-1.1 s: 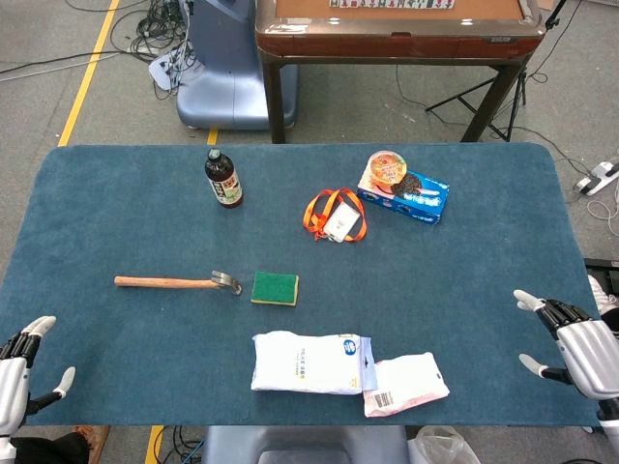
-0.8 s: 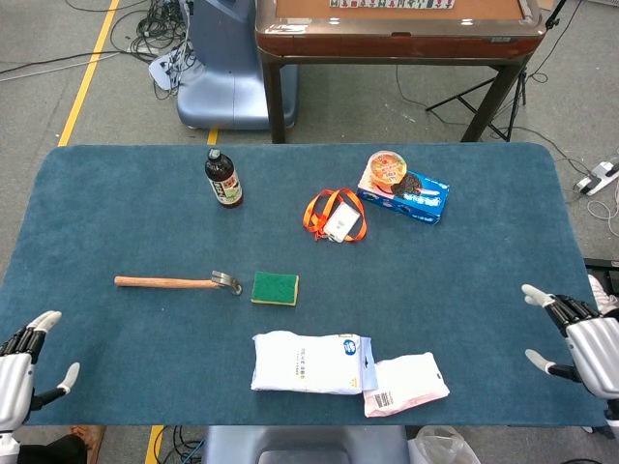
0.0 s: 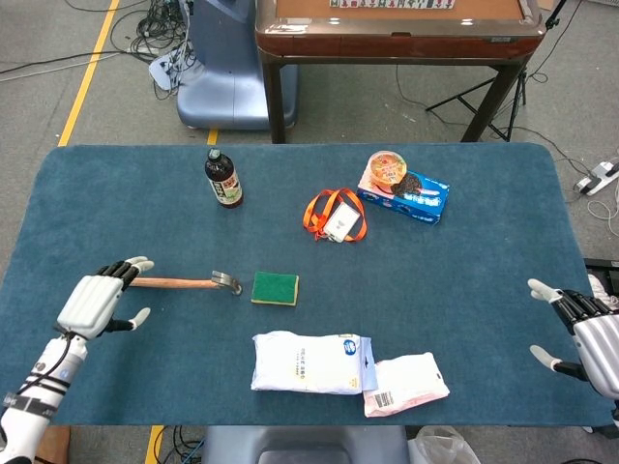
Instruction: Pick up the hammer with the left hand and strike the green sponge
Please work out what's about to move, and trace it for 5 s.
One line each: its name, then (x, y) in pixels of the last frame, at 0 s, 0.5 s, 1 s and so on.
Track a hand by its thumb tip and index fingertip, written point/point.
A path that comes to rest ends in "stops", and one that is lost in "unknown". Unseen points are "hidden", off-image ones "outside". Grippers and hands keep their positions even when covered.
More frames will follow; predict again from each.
claw hammer with wooden handle: (181, 282) (181, 282) (181, 282) (181, 282) (181, 282) (181, 282) (181, 280) (179, 276) (192, 271) (209, 270) (200, 257)
green and yellow sponge: (275, 288) (275, 288) (275, 288) (275, 288) (275, 288) (275, 288) (275, 288) (275, 288) (280, 289) (290, 293) (280, 290)
left robot hand: (148, 310)/(153, 264) (176, 297)/(184, 258) (187, 298)/(193, 266) (191, 296)/(196, 273) (192, 293)/(196, 276) (193, 291)/(196, 277) (195, 287)/(197, 274) (198, 281)/(200, 266) (215, 278)/(218, 260) (229, 278)/(235, 261) (221, 264)/(228, 249)

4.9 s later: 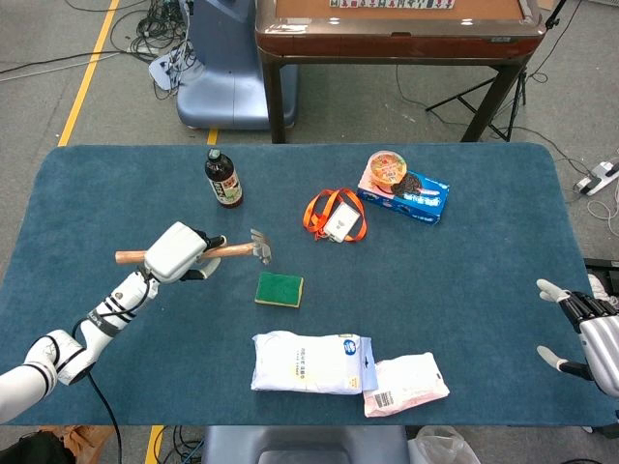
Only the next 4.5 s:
claw hammer with wooden handle: (197, 252) (213, 275) (227, 272) (219, 270) (215, 271) (216, 275) (199, 269) (176, 266) (179, 279) (181, 279)
left robot hand: (219, 259)/(224, 244) (233, 284)/(241, 270) (247, 280)/(255, 269) (240, 277)/(250, 266) (237, 278)/(246, 267) (238, 283)/(246, 271) (221, 274)/(228, 260) (197, 267)/(203, 246) (176, 273)/(184, 224) (128, 280)/(118, 226)

